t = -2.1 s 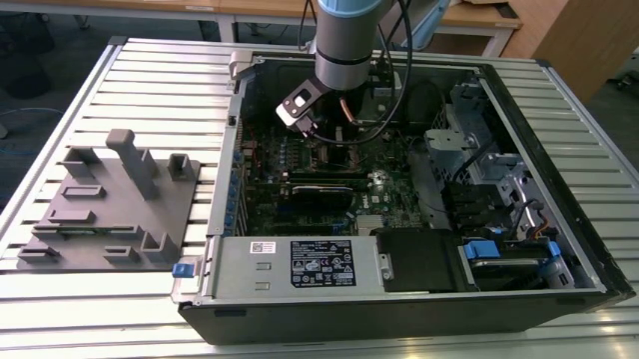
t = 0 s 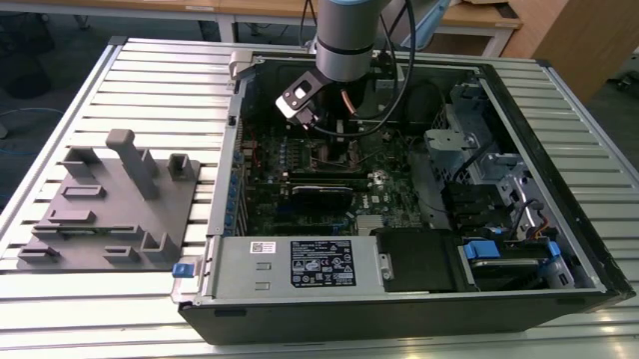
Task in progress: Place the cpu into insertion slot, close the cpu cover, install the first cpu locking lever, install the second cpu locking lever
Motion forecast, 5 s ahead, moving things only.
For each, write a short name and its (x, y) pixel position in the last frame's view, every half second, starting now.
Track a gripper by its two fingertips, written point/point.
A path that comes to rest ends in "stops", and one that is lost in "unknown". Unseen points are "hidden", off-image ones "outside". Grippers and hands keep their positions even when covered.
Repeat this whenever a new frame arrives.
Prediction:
gripper: (334, 167)/(332, 148) (333, 163)/(332, 152) (333, 158)/(332, 157) stops

